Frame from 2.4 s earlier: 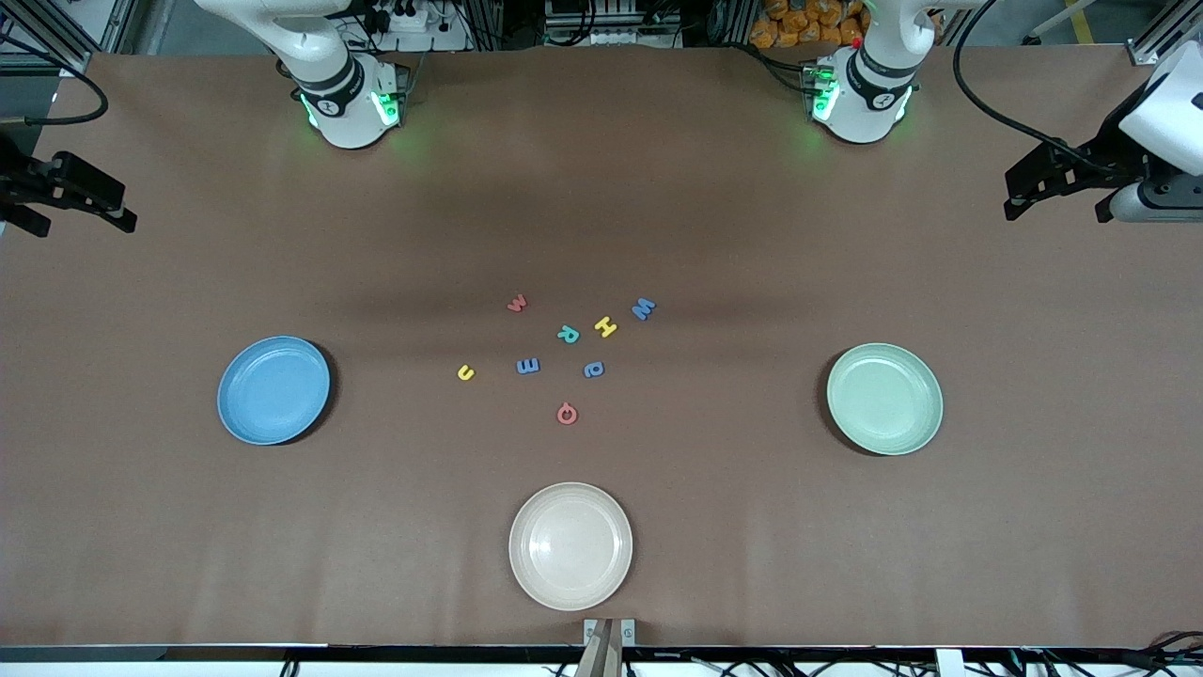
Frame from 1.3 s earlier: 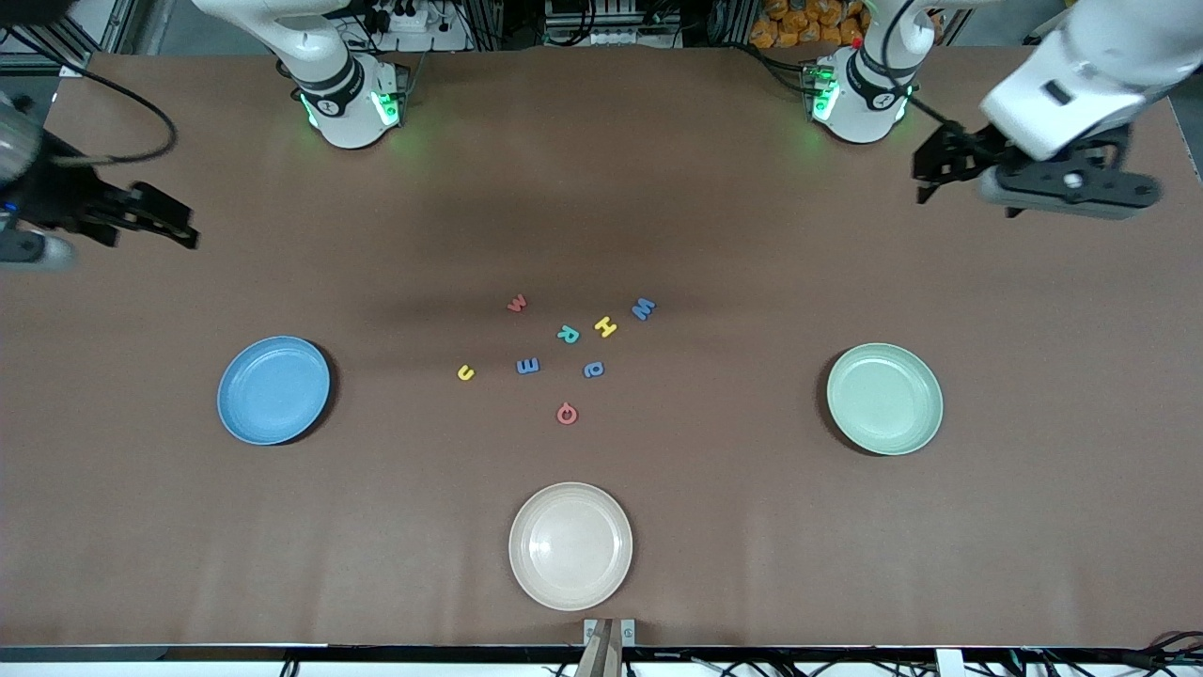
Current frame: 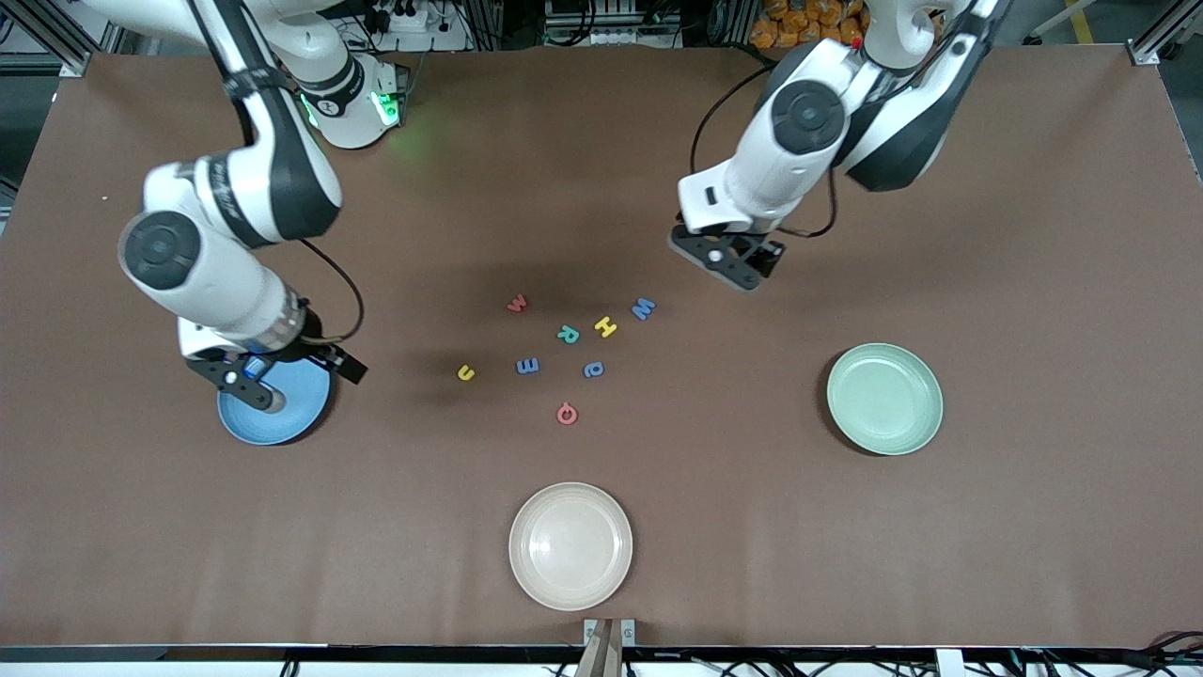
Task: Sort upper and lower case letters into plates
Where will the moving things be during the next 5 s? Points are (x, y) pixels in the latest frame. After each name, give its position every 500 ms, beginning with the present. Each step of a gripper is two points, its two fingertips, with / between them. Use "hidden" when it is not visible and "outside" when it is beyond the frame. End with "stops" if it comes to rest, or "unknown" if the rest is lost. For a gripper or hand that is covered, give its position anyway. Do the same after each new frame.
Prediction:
robot's left gripper: (691, 239)/(740, 270) (643, 252)/(686, 280) (629, 274)/(669, 300) (625, 284)/(663, 307) (618, 292)/(654, 313) (625, 301)/(645, 313) (651, 329)/(668, 336) (760, 387)/(782, 391) (831, 404)/(853, 410) (870, 399)/(891, 404) (850, 396)/(902, 412)
robot's right gripper: (312, 348)/(359, 376) (394, 355)/(426, 393) (440, 360)/(466, 399) (460, 349)/(486, 387) (451, 349)/(479, 384) (448, 355)/(477, 390) (448, 355)/(477, 389) (449, 354)/(476, 386) (462, 370)/(470, 379) (430, 376)/(438, 385) (295, 394)/(306, 402)

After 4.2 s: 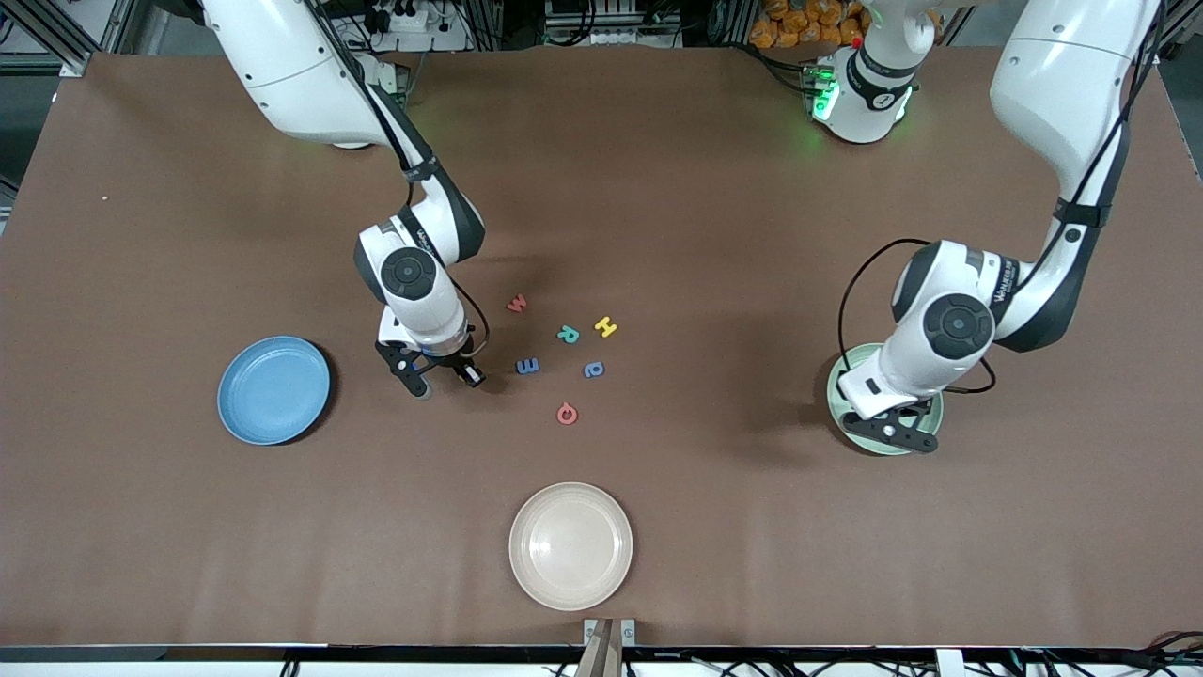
robot's left gripper: (855, 406)/(876, 411) (866, 397)/(898, 406) (809, 392)/(861, 413) (690, 347)/(734, 377) (612, 285)/(646, 321) (593, 298)/(624, 333) (590, 308)/(620, 343) (589, 312)/(619, 347) (586, 312)/(614, 345) (593, 322)/(611, 343) (606, 330)/(616, 342)
robot's right gripper: (462, 370)/(470, 379) (381, 387)/(390, 396) (261, 394)/(273, 402) (258, 381)/(296, 404) (273, 377)/(314, 403) stops

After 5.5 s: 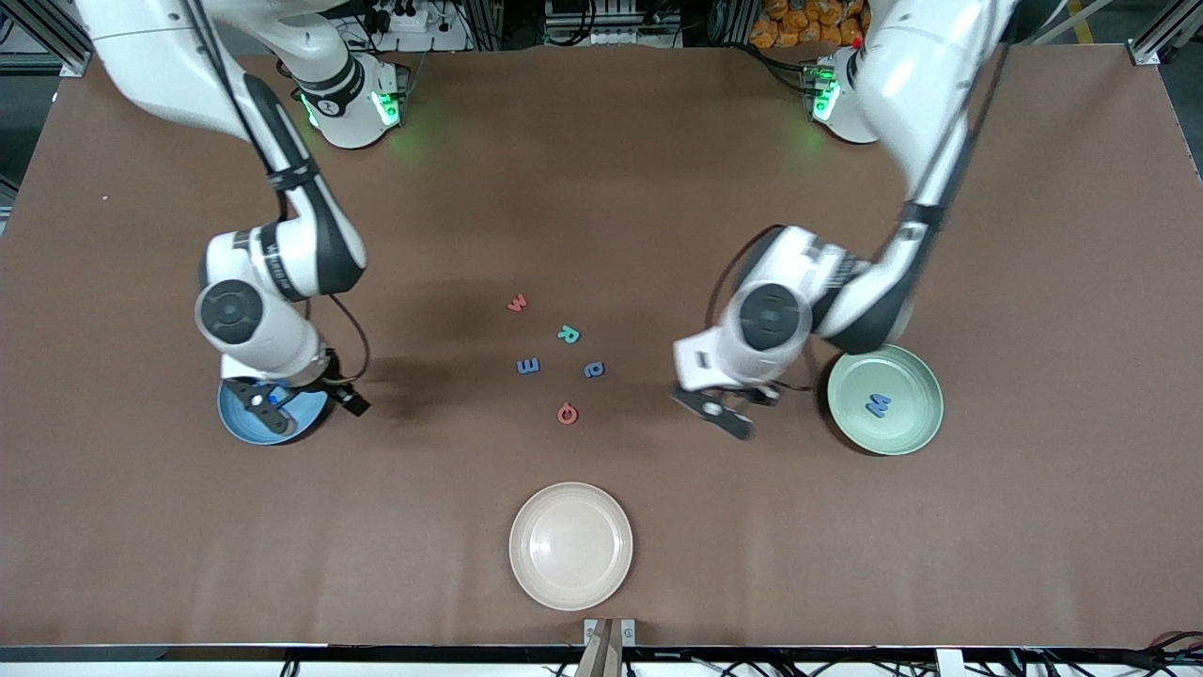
robot's left gripper: (723, 381)/(739, 392) (842, 403)/(861, 411) (878, 400)/(903, 412) (852, 400)/(902, 427) (856, 404)/(909, 432) (842, 396)/(897, 426) (777, 378)/(831, 403) (754, 371)/(809, 392) (742, 368)/(797, 388) (703, 364)/(759, 381) (639, 377)/(694, 393)
robot's right gripper: (328, 371)/(364, 404) (481, 356)/(510, 394) (541, 347)/(560, 390) (572, 335)/(583, 380) (586, 349)/(598, 393) (583, 351)/(595, 395) (587, 346)/(599, 389) (595, 355)/(602, 378) (595, 362)/(600, 377) (558, 383)/(562, 396) (457, 405)/(464, 418)

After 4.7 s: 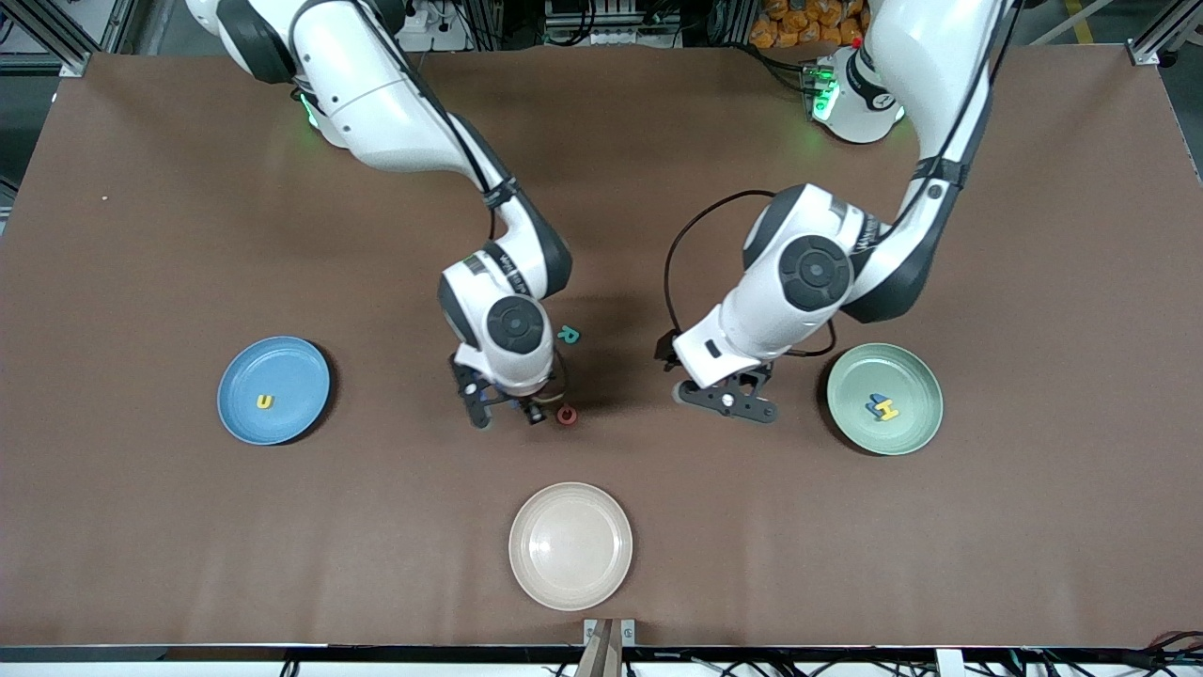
robot's left gripper: (667, 368)/(723, 383) (609, 384)/(662, 403) (550, 388)/(598, 411) (547, 390)/(588, 420) (552, 399)/(587, 428) (550, 402)/(581, 429) (550, 405)/(580, 429) (550, 406)/(579, 429) stops
robot's right gripper: (518, 391)/(523, 404) (402, 411)/(410, 424) (286, 389)/(297, 400) (247, 374)/(267, 392) (238, 364)/(278, 400) stops

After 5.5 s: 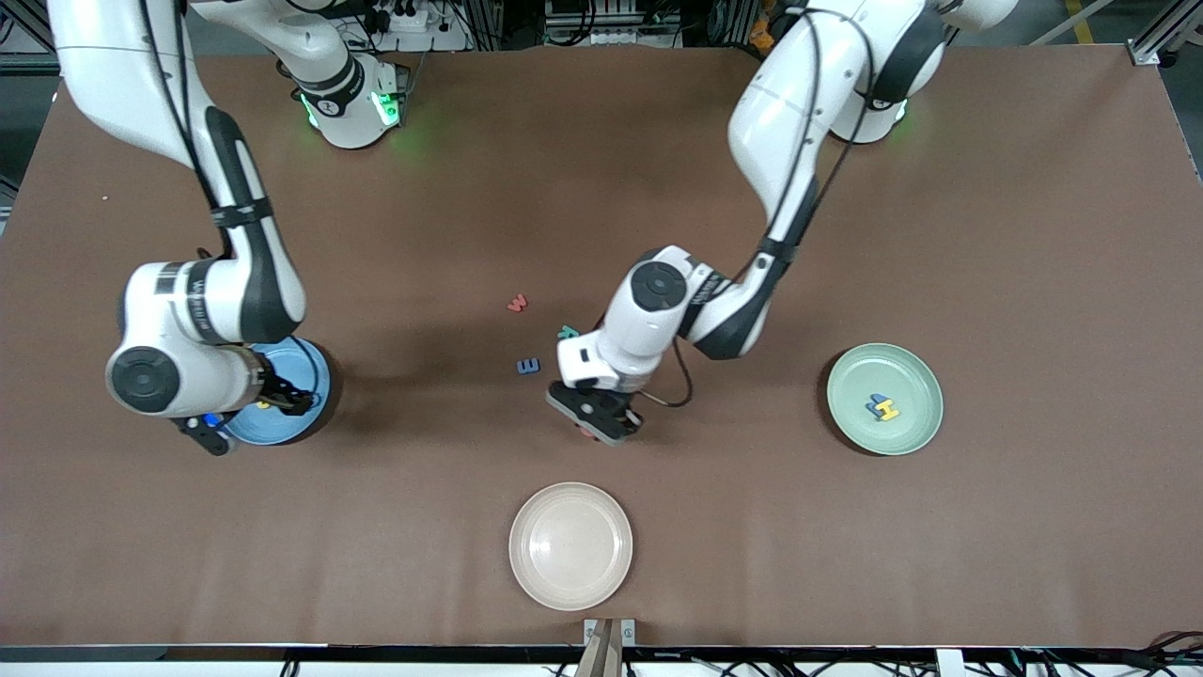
red letter Q: (586, 427) hidden hidden hidden hidden (868, 370) hidden (868, 370) stops
robot's left gripper: (580, 424)/(597, 436) (696, 432)/(715, 441) (808, 415)/(828, 421) (867, 395)/(886, 400) (863, 390)/(900, 399) (873, 396)/(928, 414) (818, 367)/(875, 393) (727, 341)/(788, 351) (689, 327)/(748, 322) (649, 333)/(700, 311) (622, 347)/(662, 313)
robot's right gripper: (266, 359)/(307, 393) (407, 332)/(444, 367) (458, 303)/(492, 337) (485, 286)/(514, 318) (495, 287)/(526, 317) (495, 289)/(526, 318) (497, 290)/(528, 319) (501, 289)/(532, 317) (516, 302)/(528, 313) (517, 304)/(527, 313) (487, 321)/(497, 330)

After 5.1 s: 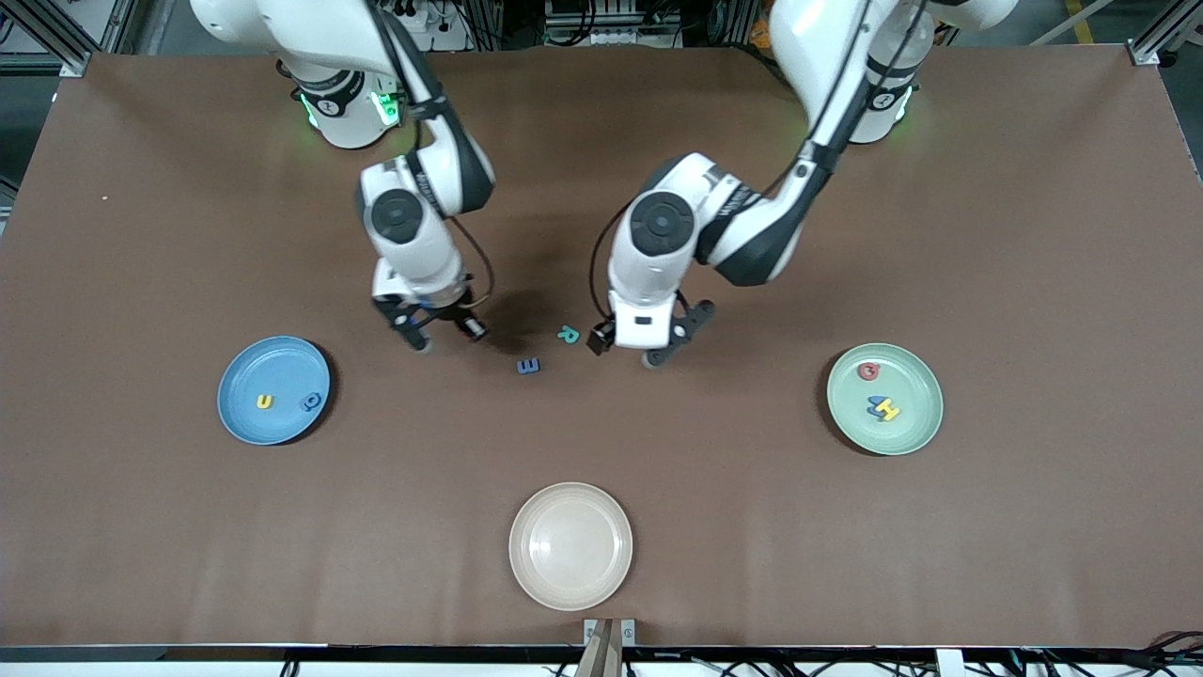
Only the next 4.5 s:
robot's left gripper: (607, 346)/(645, 311) (561, 336)/(593, 301) (562, 347)/(589, 314) (560, 350)/(586, 319) (556, 349)/(579, 322) (562, 344)/(572, 332) (564, 345)/(574, 333) (581, 355)/(593, 344) (663, 389)/(680, 380) (806, 407)/(825, 404)
robot's right gripper: (467, 326)/(477, 336) (338, 354)/(350, 363) (240, 362)/(254, 372) (231, 359)/(273, 383) (289, 370)/(331, 398) (302, 377)/(343, 407) (306, 381)/(346, 411) (312, 380)/(349, 413) (358, 372)/(384, 414) (448, 378)/(458, 425)

